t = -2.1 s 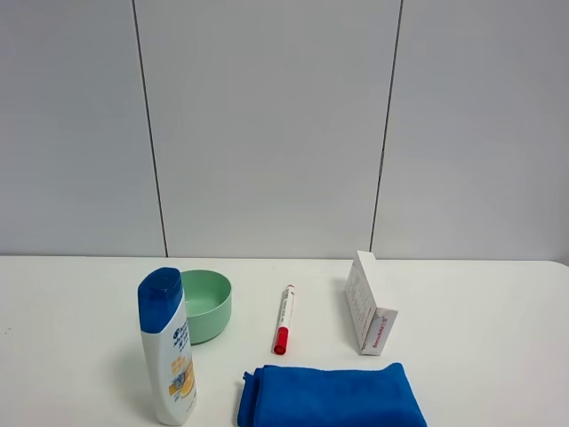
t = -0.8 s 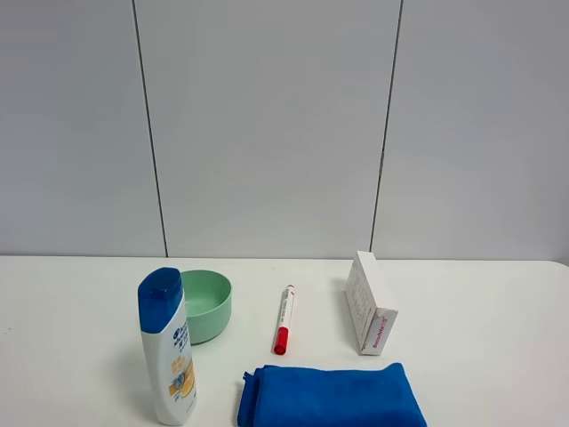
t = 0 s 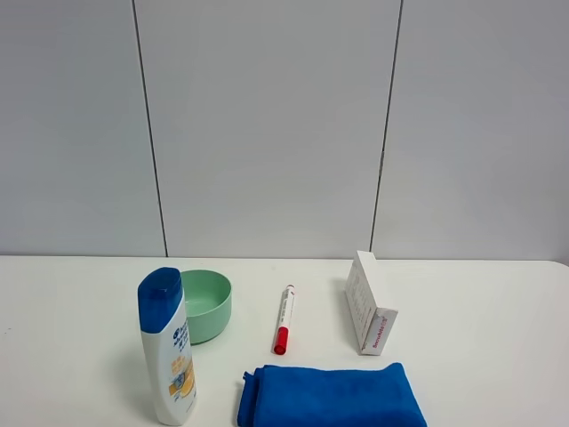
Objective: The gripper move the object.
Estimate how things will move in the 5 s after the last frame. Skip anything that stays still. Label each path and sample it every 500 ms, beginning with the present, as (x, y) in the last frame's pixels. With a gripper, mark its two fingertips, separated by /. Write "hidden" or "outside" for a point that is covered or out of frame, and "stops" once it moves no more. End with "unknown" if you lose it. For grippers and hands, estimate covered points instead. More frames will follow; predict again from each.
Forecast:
black robot gripper: outside outside outside outside (211, 192)/(284, 186) (234, 220)/(303, 214) (253, 246)/(319, 241) (261, 264)/(323, 262) (250, 274)/(309, 279) (241, 281)/(299, 294) (256, 291)/(315, 307)

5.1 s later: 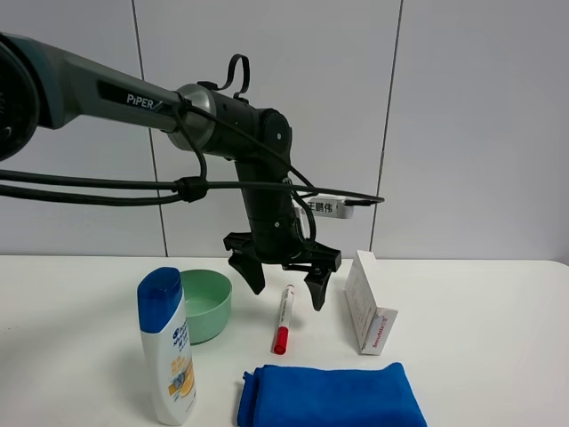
white marker with red cap: (284, 319) (284, 319) (284, 319) (284, 319) (284, 319) (284, 319) (285, 320) (285, 320) (288, 320) (295, 270) (291, 213)
black robot gripper: (258, 293)/(317, 310) (256, 310)/(314, 329) (258, 313)/(315, 333) (260, 313)/(317, 332) (257, 313)/(313, 331) (253, 312)/(309, 329) (256, 314)/(306, 329) (272, 322)/(297, 331) (279, 326)/(292, 333) (285, 277)/(299, 282) (281, 220)/(295, 224)

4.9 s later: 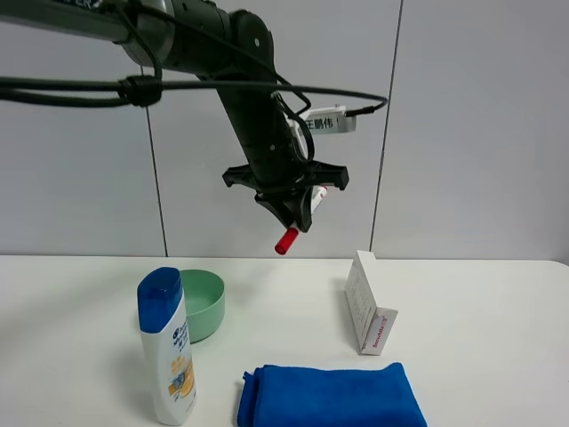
white marker with red cap: (301, 220) (259, 190) (206, 160) (150, 176) (111, 206) (72, 236) (74, 251) (87, 263) (99, 274) (105, 287) (107, 294)
black robot gripper: (292, 228)/(306, 231) (248, 196)/(262, 202) (195, 165)/(209, 171) (140, 180)/(153, 185) (100, 210)/(115, 214) (60, 240)/(76, 243) (63, 255)/(78, 259) (76, 267)/(91, 270) (88, 279)/(102, 282) (96, 293)/(110, 295) (98, 301)/(112, 303)

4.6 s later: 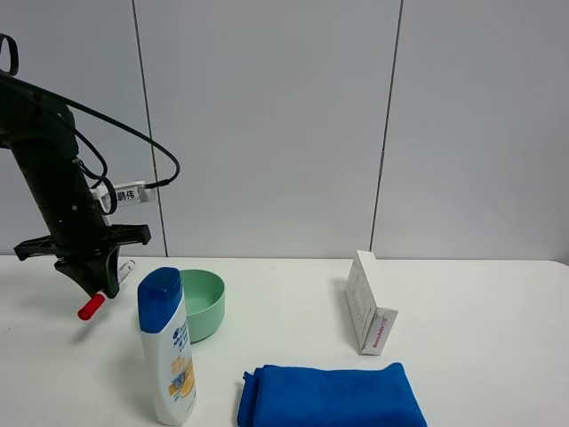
white marker with red cap: (107, 290) (107, 296) (107, 301) (107, 307) (106, 312) (108, 313) stops
black robot gripper: (98, 296)/(112, 298) (98, 302)/(112, 304) (98, 307)/(112, 310) (98, 313)/(112, 316) (96, 319)/(111, 322) (93, 319)/(115, 322) (76, 318)/(130, 319) (67, 297)/(122, 301) (59, 242)/(117, 242) (41, 158)/(110, 153) (7, 89)/(80, 79)

